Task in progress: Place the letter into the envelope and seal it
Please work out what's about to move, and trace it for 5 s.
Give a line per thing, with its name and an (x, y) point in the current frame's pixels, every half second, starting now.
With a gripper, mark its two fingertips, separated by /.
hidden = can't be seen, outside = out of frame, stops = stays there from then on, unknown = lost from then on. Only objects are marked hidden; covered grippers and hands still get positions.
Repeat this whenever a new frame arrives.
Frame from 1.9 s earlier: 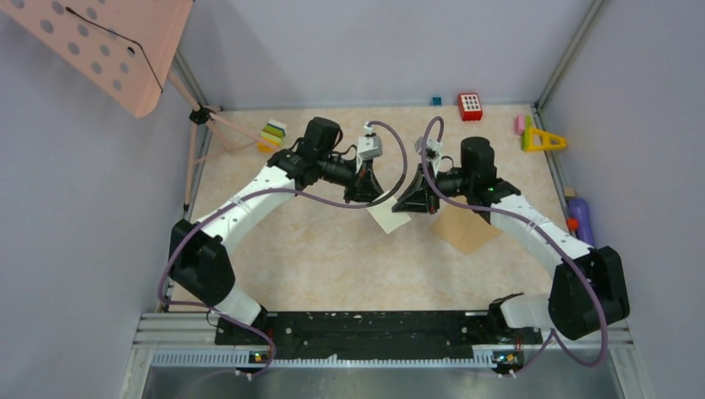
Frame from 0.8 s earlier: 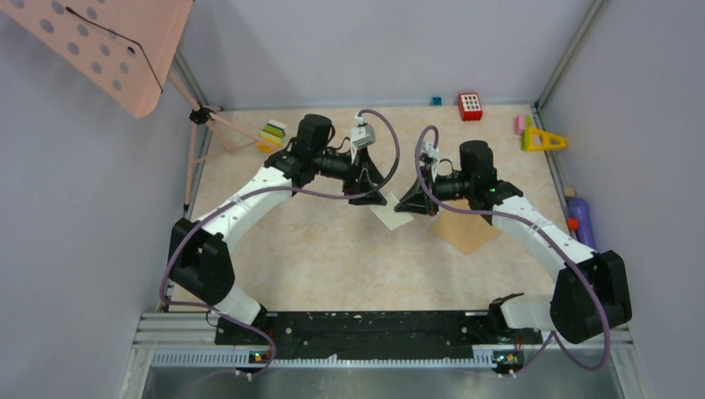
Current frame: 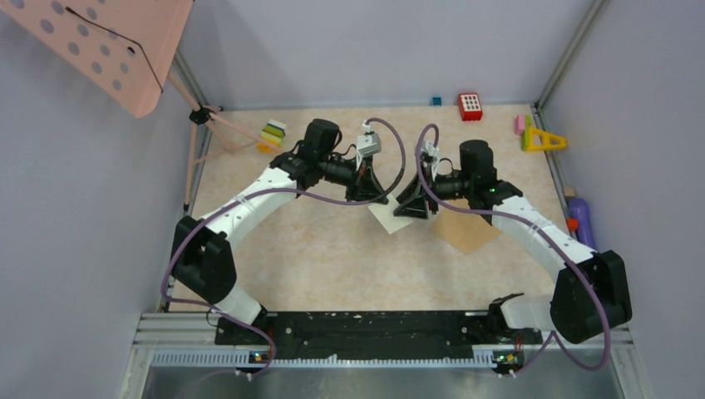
robot's right gripper: (393, 212)/(394, 202) (391, 200)/(391, 200) (393, 198)/(393, 197) (395, 196)/(395, 196) (394, 199)/(394, 199) (389, 208)/(389, 208) (389, 207)/(389, 207) (389, 208)/(389, 207) (390, 214)/(390, 212) (393, 219)/(393, 218) (395, 223)/(395, 222)

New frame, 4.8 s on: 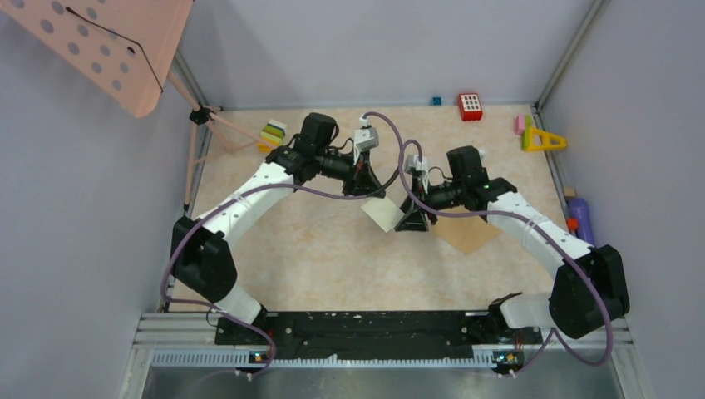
cream folded letter: (383, 214) (383, 211) (383, 209) (386, 205) (378, 195) (369, 192) (364, 190) (361, 190) (358, 190) stops
brown paper envelope: (469, 217) (469, 217) (469, 217) (469, 217) (469, 217) (469, 217) (459, 216) (442, 215) (430, 214) (427, 213) (406, 208)
robot's left gripper: (385, 194)/(385, 194) (385, 191)/(385, 195) (384, 190)/(384, 199) (384, 194)/(384, 194) (374, 182)/(374, 182) (361, 182)/(361, 182) (360, 178)/(360, 178) (357, 177)/(357, 177) (354, 179)/(354, 179) stops
robot's right gripper: (394, 228)/(395, 216) (396, 222)/(396, 221) (396, 218)/(396, 218) (415, 210)/(422, 192) (487, 190)/(504, 193) (491, 212)/(510, 221) (486, 209)/(504, 219) (454, 196)/(471, 202) (447, 195)/(466, 199) (448, 234)/(463, 223) (423, 236)/(434, 220)

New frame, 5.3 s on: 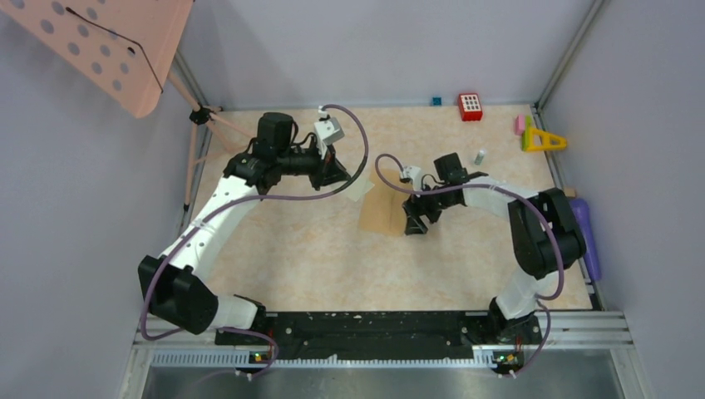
cream folded letter: (356, 187) (359, 173) (365, 162) (369, 161) (372, 167) (374, 176) (379, 196) (382, 207) (382, 205) (380, 191) (378, 177)
robot's left gripper: (350, 176)/(350, 176) (354, 163)/(354, 163) (358, 148)/(358, 148) (360, 154)/(360, 154) (366, 158)/(366, 158) (356, 151)/(359, 156) (367, 158)/(372, 177) (377, 187)/(380, 205) (382, 204)/(382, 205) (381, 180)/(381, 180) (370, 162)/(370, 162)
robot's right gripper: (406, 232)/(416, 215) (421, 216)/(432, 199) (409, 160)/(417, 146) (387, 174)/(391, 162) (386, 170)/(386, 167) (383, 170)/(383, 170) (388, 197)/(388, 197) (390, 206)/(390, 206) (391, 207)/(391, 206) (403, 187)/(408, 170) (404, 166)/(411, 158)

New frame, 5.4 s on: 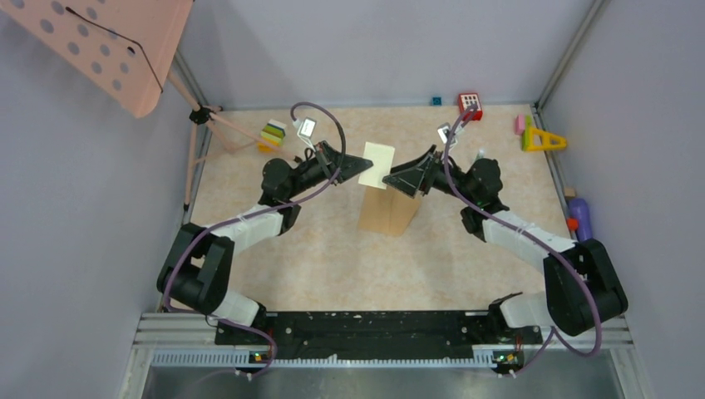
cream folded letter: (377, 165) (380, 167) (384, 172) (404, 181) (408, 195) (404, 197) (400, 198) (402, 193) (405, 193) stops
robot's left gripper: (372, 161)/(372, 161) (376, 164)/(376, 164) (356, 156)/(361, 156) (336, 170)/(353, 167) (347, 197)/(365, 191) (356, 198)/(372, 191) (361, 198)/(376, 191) stops
robot's right gripper: (383, 177)/(389, 169) (386, 171)/(386, 171) (389, 173)/(390, 173) (411, 184)/(411, 184) (413, 195)/(414, 195) (407, 199)/(408, 199) stops

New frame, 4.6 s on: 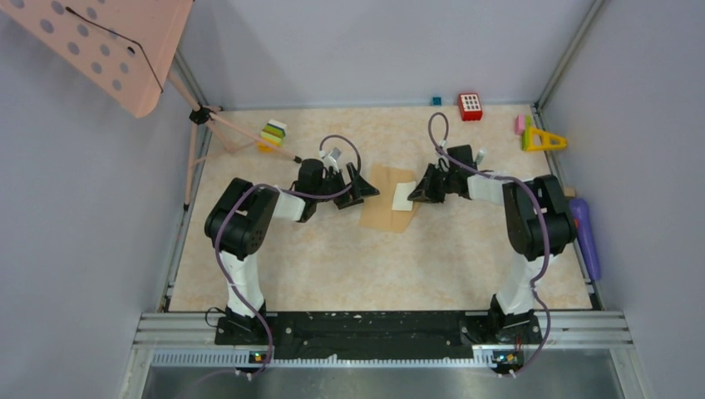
robot's left gripper: (364, 200)/(379, 192) (365, 201)/(380, 192) (366, 201)/(380, 193) (366, 201)/(380, 193) (366, 202)/(381, 193) (366, 202)/(381, 193) (365, 202)/(380, 193) (365, 202)/(380, 193) (365, 182)/(380, 174) (364, 188)/(380, 180) (367, 191)/(383, 183)
robot's right gripper: (409, 198)/(410, 198) (408, 199)/(409, 199) (406, 197)/(406, 197) (399, 199)/(399, 199) (396, 198)/(396, 199) (393, 196)/(397, 198) (399, 197)/(402, 198) (400, 193)/(407, 194) (396, 182)/(405, 183) stops

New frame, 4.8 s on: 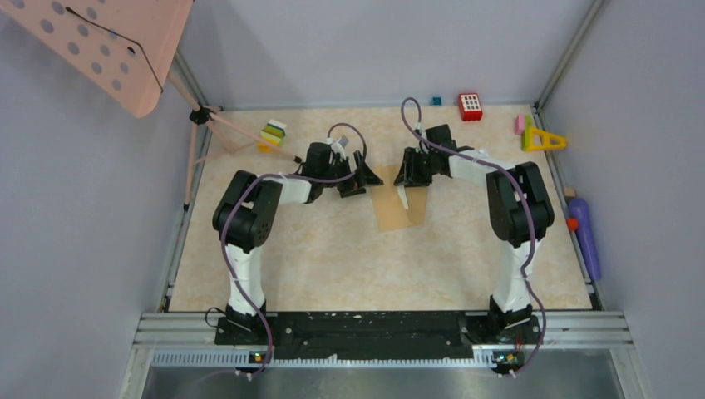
robot's left gripper: (366, 191)/(383, 182) (367, 191)/(383, 183) (368, 191)/(384, 183) (368, 191)/(384, 183) (368, 191)/(384, 183) (371, 183)/(387, 176) (368, 177)/(384, 170) (352, 151)/(371, 156) (345, 167)/(366, 173) stops
robot's right gripper: (394, 184)/(403, 185) (394, 185)/(404, 186) (392, 185)/(401, 186) (390, 185)/(399, 187) (389, 184)/(399, 186) (408, 160)/(423, 160) (450, 156)/(467, 157) (466, 144)/(485, 146) (468, 150)/(487, 150) (469, 159)/(484, 158) (475, 154)/(480, 154)

